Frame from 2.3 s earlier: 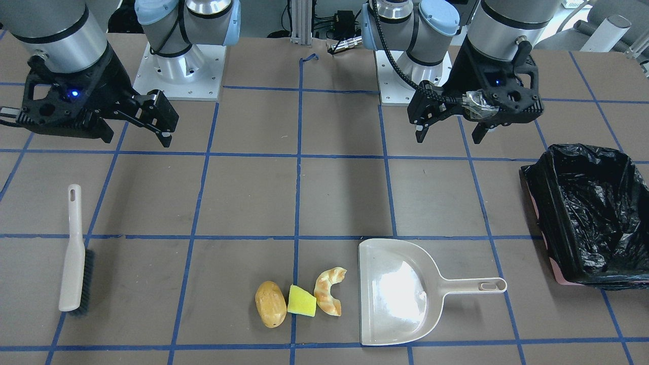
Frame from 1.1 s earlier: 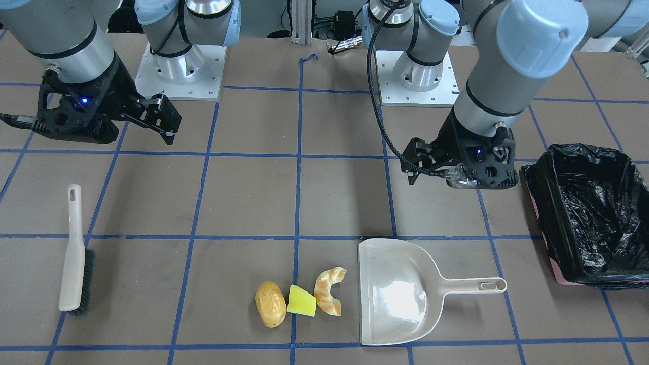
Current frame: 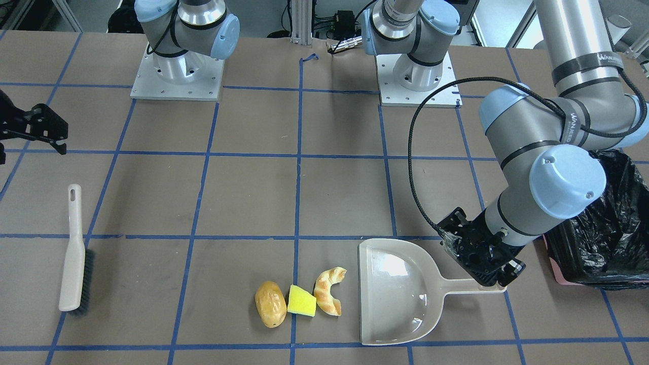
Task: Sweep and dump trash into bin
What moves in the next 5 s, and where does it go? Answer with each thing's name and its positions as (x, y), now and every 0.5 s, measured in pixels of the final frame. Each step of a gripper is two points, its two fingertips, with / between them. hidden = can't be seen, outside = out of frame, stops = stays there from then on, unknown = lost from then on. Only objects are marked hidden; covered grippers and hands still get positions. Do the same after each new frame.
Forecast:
white hand brush: (74, 260) (74, 260) (74, 260) (74, 260) (74, 260) (74, 260) (76, 260) (78, 260) (80, 260) (93, 268) (110, 276)
robot's left gripper: (477, 276)/(442, 243) (485, 305)/(464, 264) (484, 306)/(474, 265) (479, 308)/(470, 268) (477, 309)/(468, 271) (474, 300)/(470, 286) (474, 299)/(470, 284) (475, 299)/(471, 284) (477, 298)/(474, 283) (472, 297)/(469, 283) (471, 297)/(468, 283)
robot's right gripper: (64, 152)/(8, 161) (59, 175)/(8, 185) (72, 196)/(26, 207) (84, 208)/(41, 219) (91, 207)/(50, 217) (98, 205)/(61, 215) (99, 205)/(65, 214) (94, 207)/(70, 213) (87, 211)/(75, 214) (86, 214)/(74, 216) (129, 224)/(117, 225)

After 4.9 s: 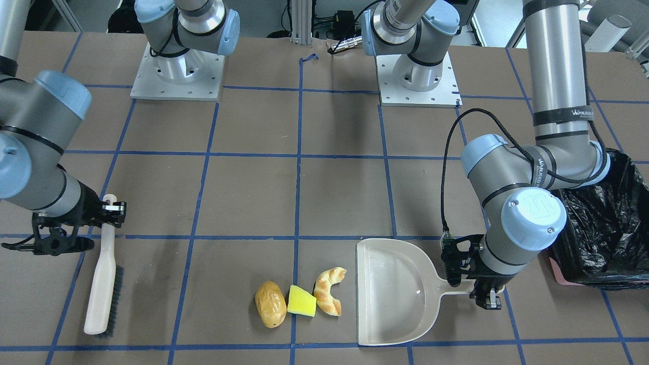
white hand brush: (104, 276) (157, 273) (209, 271) (237, 271) (260, 272) (286, 274) (315, 274) (339, 269) (361, 265) (372, 263) (362, 256)
golden-brown potato: (271, 304) (271, 304) (271, 304) (279, 304) (289, 305) (308, 307) (340, 312) (358, 317) (376, 321) (388, 322) (388, 322)
yellow sponge piece: (301, 301) (301, 301) (301, 301) (308, 303) (317, 306) (336, 309) (372, 311) (386, 312) (401, 311) (412, 307) (414, 306)
small croissant: (329, 291) (329, 291) (329, 291) (331, 290) (334, 289) (338, 286) (345, 281) (361, 280) (380, 281) (398, 286) (396, 287)
robot's right gripper: (122, 224)/(110, 225) (182, 223)/(171, 224) (225, 219)/(214, 220) (246, 223)/(235, 223) (268, 224)/(257, 224) (298, 225)/(287, 224) (327, 229)/(317, 228) (353, 223)/(342, 222) (372, 221)/(362, 220) (386, 216)/(375, 215) (381, 204)/(370, 203)

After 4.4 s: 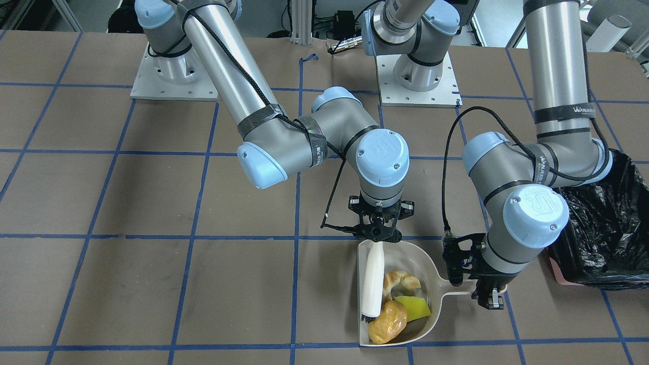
white hand brush: (374, 265) (364, 258) (324, 255) (232, 259) (147, 264) (109, 275) (72, 285) stops
white dustpan: (407, 292) (408, 292) (411, 289) (418, 280) (435, 267) (507, 231) (579, 195) (627, 175) hidden hidden hidden
golden-brown potato: (387, 322) (388, 322) (393, 320) (406, 313) (429, 301) (503, 263) (577, 225) (622, 203) (628, 199) (605, 207) (583, 215)
yellow sponge piece: (412, 307) (414, 306) (418, 302) (427, 291) (446, 277) (515, 242) (585, 207) (630, 183) (638, 187) (620, 211) (601, 235)
small croissant: (399, 286) (397, 287) (398, 284) (406, 274) (423, 261) (493, 227) (562, 192) (613, 172) (622, 172) (603, 188) (584, 204)
robot's left gripper: (473, 297)/(470, 283) (472, 298)/(470, 283) (472, 296)/(468, 281) (478, 291)/(473, 276) (500, 270)/(493, 255) (566, 236)/(558, 221) (647, 211)/(637, 197) outside outside outside outside
robot's right gripper: (385, 217)/(374, 216) (383, 208)/(372, 206) (357, 202)/(346, 199) (280, 198)/(267, 196) (166, 205)/(153, 204) (109, 223)/(95, 222) (94, 231)/(82, 231) (92, 236)/(79, 235) (93, 237)/(81, 236) (87, 235)/(75, 234) (92, 232)/(81, 231)

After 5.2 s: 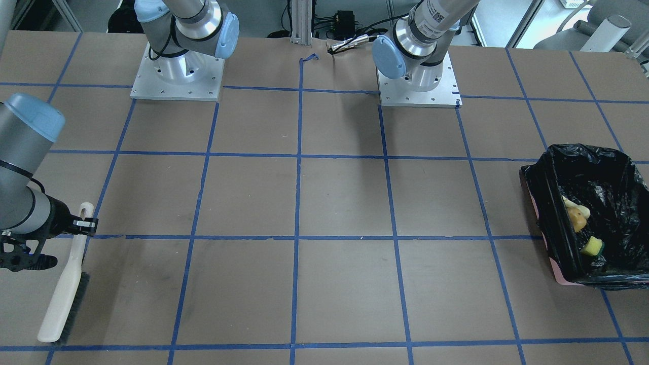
white dustpan: hidden hidden (641, 207) (566, 234) (491, 260) (446, 274) (421, 281) (417, 285) (415, 287) stops
robot's left gripper: outside outside outside outside (563, 274)/(558, 258) (508, 288)/(504, 273) (486, 289)/(483, 274) (483, 293)/(479, 279) (480, 293)/(476, 279) stops
robot's right gripper: (93, 232)/(81, 231) (95, 231)/(83, 231) (95, 231)/(83, 231) (96, 230)/(84, 230) (97, 230)/(85, 229) (97, 230)/(86, 229) (98, 230)/(85, 229) (101, 230)/(81, 229) (96, 231)/(60, 229) (73, 210)/(23, 206) (107, 183)/(50, 179)

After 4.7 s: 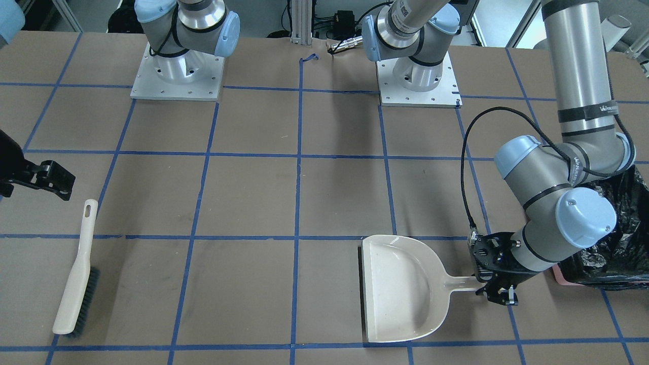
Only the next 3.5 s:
robot's left gripper: (476, 294)/(473, 280) (478, 299)/(472, 274) (489, 294)/(475, 255) (504, 238)/(480, 198) (512, 179)/(475, 146) (510, 143)/(464, 130) (481, 131)/(432, 131) (479, 130)/(430, 130)
robot's right gripper: (70, 197)/(16, 194) (124, 179)/(67, 175) (140, 166)/(84, 163) (154, 160)/(99, 159) (164, 158)/(110, 158) (167, 156)/(112, 156) (169, 153)/(115, 153) (171, 151)/(117, 151)

